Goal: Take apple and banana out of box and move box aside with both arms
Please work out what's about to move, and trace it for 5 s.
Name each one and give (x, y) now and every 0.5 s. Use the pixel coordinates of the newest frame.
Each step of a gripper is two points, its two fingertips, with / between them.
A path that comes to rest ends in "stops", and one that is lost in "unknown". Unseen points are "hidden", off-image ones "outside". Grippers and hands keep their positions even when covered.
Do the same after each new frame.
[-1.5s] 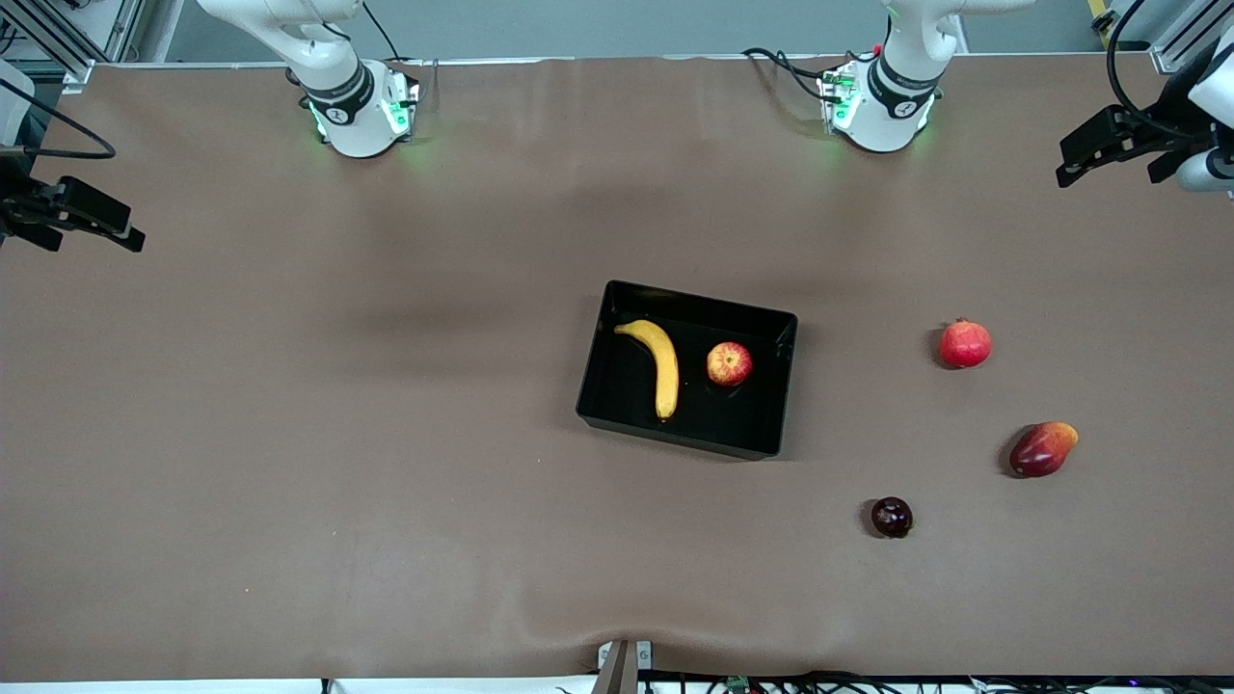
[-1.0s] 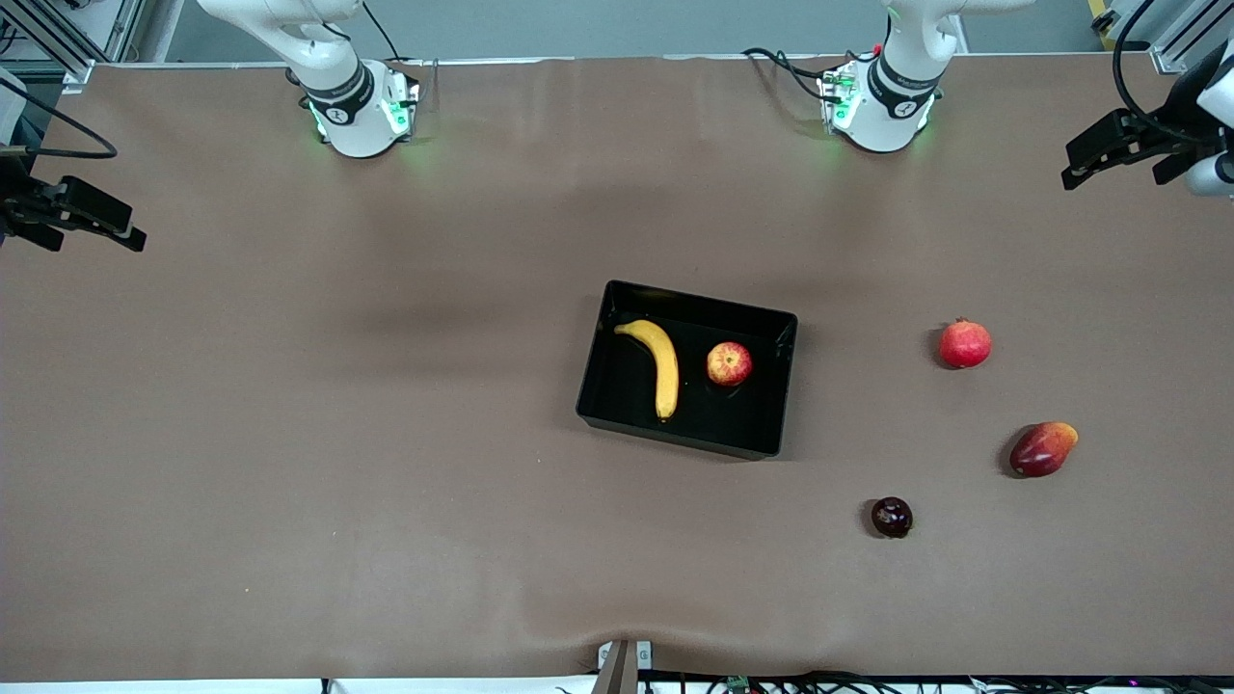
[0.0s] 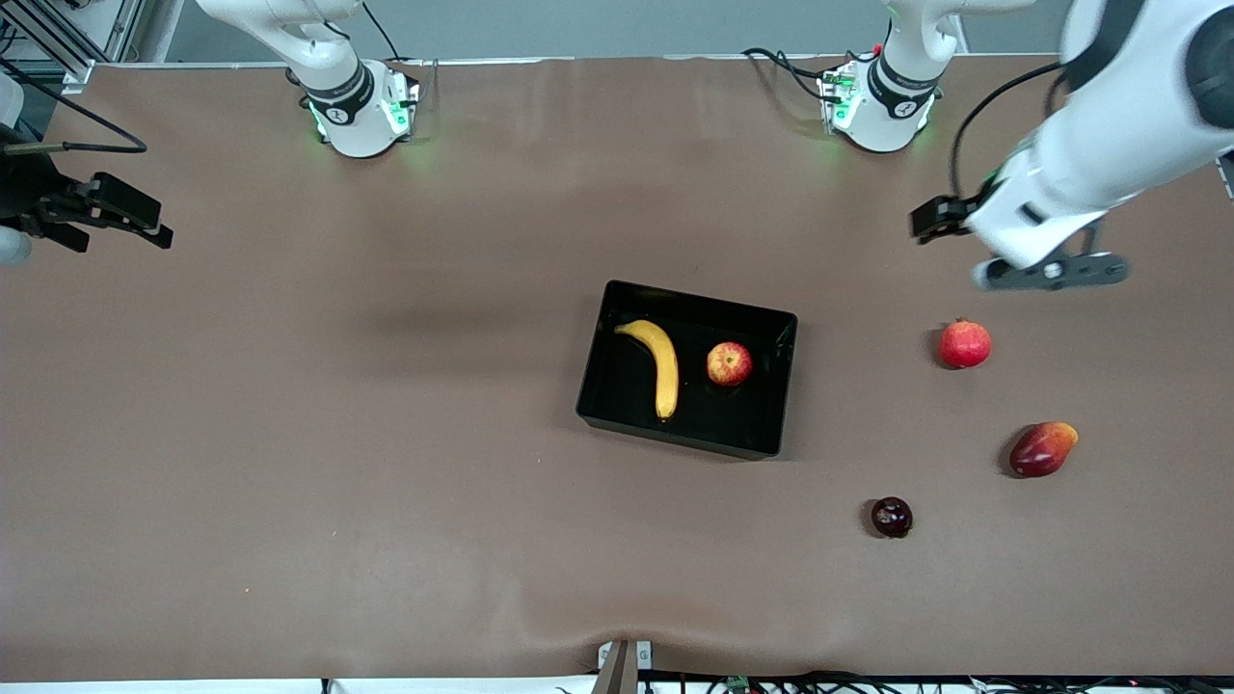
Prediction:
robot's left gripper: (925, 237)/(1000, 234) (837, 270)/(907, 265) (766, 300)/(829, 289) (722, 332)/(778, 317) (715, 358)/(766, 339) (706, 370)/(753, 350) (701, 372)/(748, 353) (705, 375)/(742, 361) (725, 366)/(768, 351) (855, 369)/(907, 361) (952, 382)/(1002, 380)

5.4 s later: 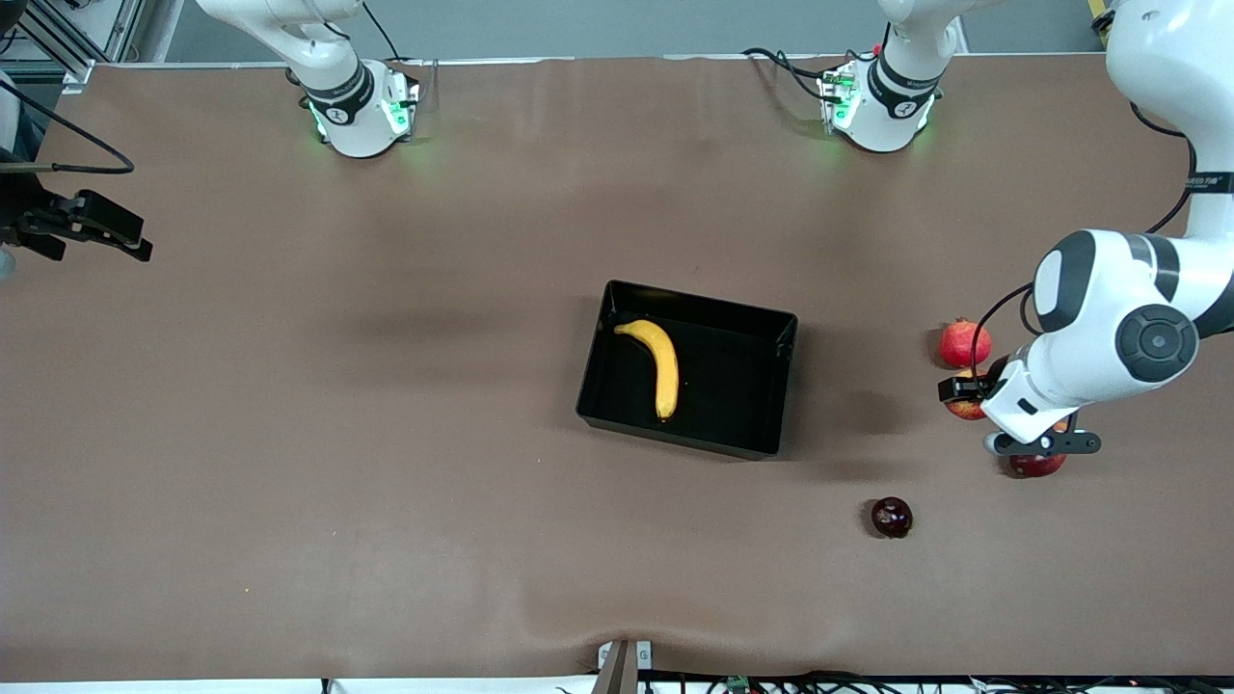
red-yellow apple: (968, 395) (951, 411) (950, 423) stops
robot's left gripper: (947, 397)/(994, 396) (930, 413)/(973, 412) (932, 427)/(974, 427) (928, 430)/(969, 430) (927, 432)/(977, 432) (921, 420)/(980, 419) (786, 376)/(845, 369) (671, 342)/(726, 344) (646, 366)/(697, 369) (638, 366)/(678, 370) (641, 369)/(661, 371)

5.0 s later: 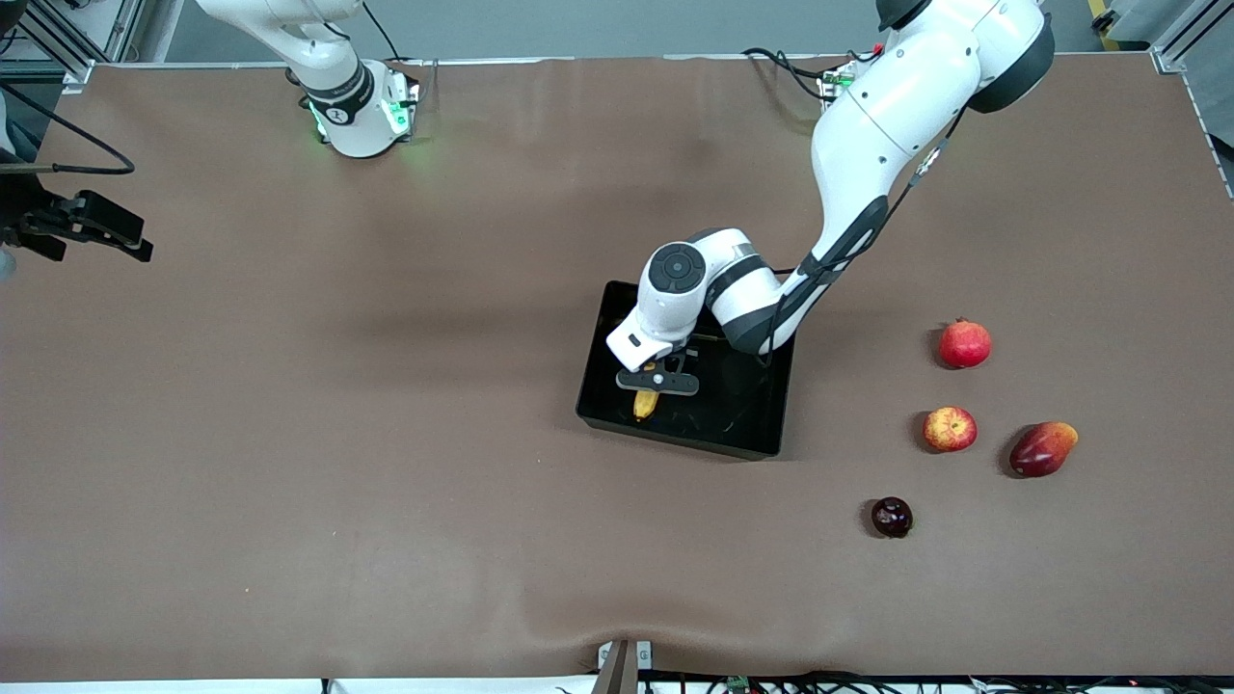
yellow banana: (646, 366) (657, 380) (714, 382) (798, 387) (884, 407) (928, 445) (971, 482) (968, 499) (959, 509) (950, 514) (949, 515)
robot's left gripper: (641, 369)/(661, 371) (657, 386)/(679, 387) (687, 384)/(712, 385) (793, 401)/(819, 406) (900, 406)/(926, 416) (950, 444)/(975, 453) (970, 485)/(993, 485) (966, 505)/(989, 504) (958, 513)/(980, 512) (946, 520)/(966, 519) (948, 524)/(1003, 524)
robot's right gripper: (65, 253)/(146, 254) (65, 253)/(146, 254) (65, 253)/(146, 254) (89, 258)/(168, 256) (225, 321)/(296, 309) (317, 346)/(381, 329) (404, 397)/(461, 382) (486, 400)/(541, 392) (544, 384)/(598, 381) (568, 382)/(614, 379) (594, 377)/(601, 376)

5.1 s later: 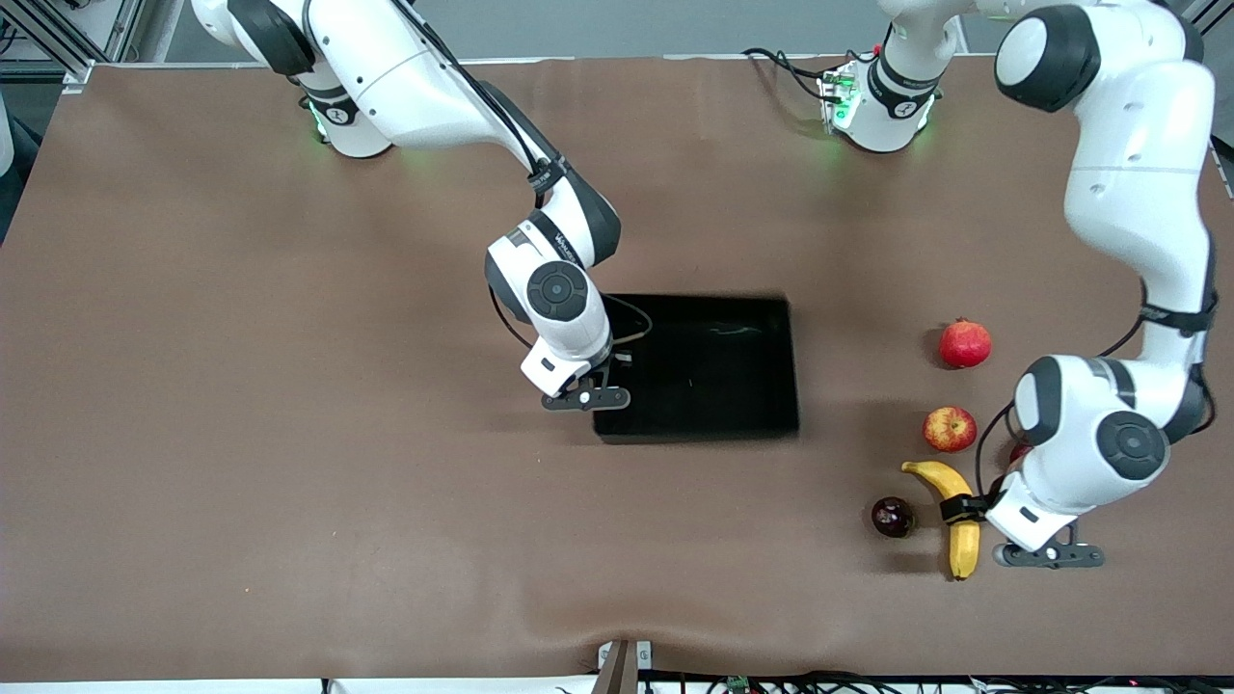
black box: (694, 366) (654, 382) (480, 397) (359, 412) (321, 421) (296, 428) (270, 436) stops
robot's left gripper: (953, 521)/(1009, 521) (1025, 482)/(1096, 483) (1075, 374)/(1159, 375) (1088, 262)/(1178, 260) (1096, 242)/(1188, 236) (1088, 235)/(1175, 228) (1089, 211)/(1175, 204) (1079, 201)/(1164, 189) (1077, 201)/(1161, 190) stops
robot's right gripper: (596, 378)/(599, 378) (549, 391)/(551, 391) (377, 408)/(380, 408) (260, 413)/(262, 414) (187, 428)/(190, 428) (172, 440)/(174, 440) (171, 441)/(178, 441) (150, 443)/(192, 442) (163, 446)/(220, 440) (175, 383)/(244, 381) (126, 286)/(201, 287)

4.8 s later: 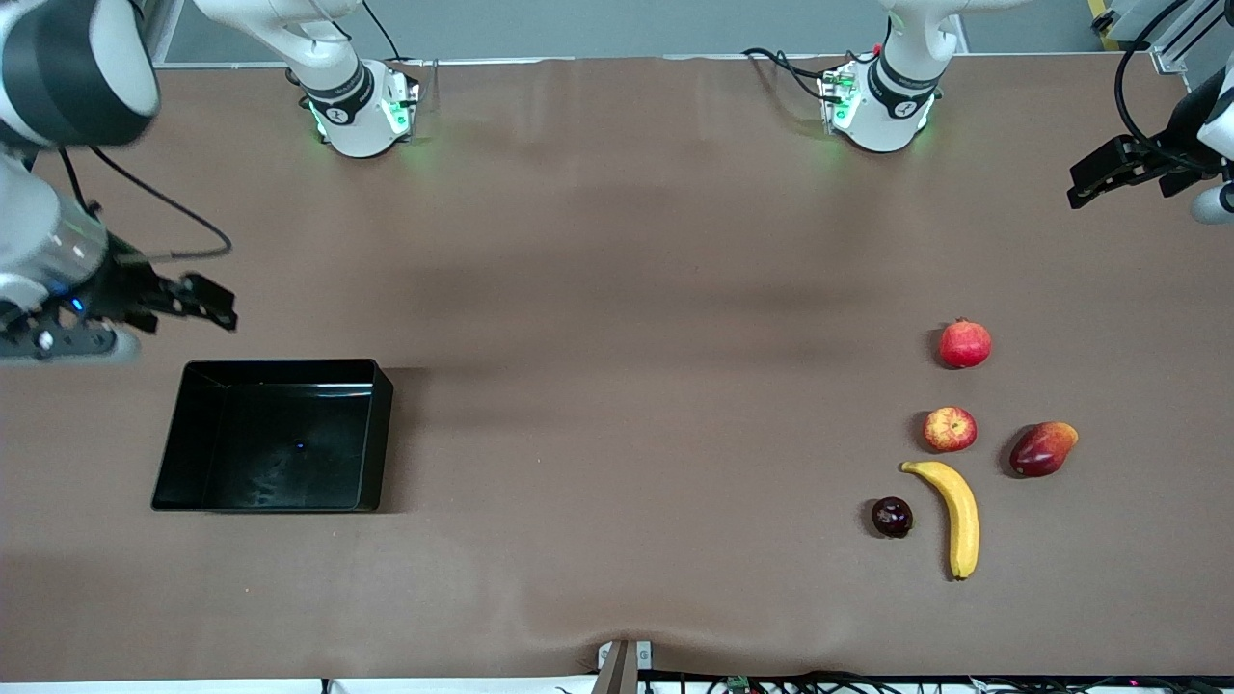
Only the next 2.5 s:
robot's right gripper: (155, 324)/(229, 322) (99, 256)/(175, 259) (84, 247)/(161, 250) (76, 242)/(155, 245) stops

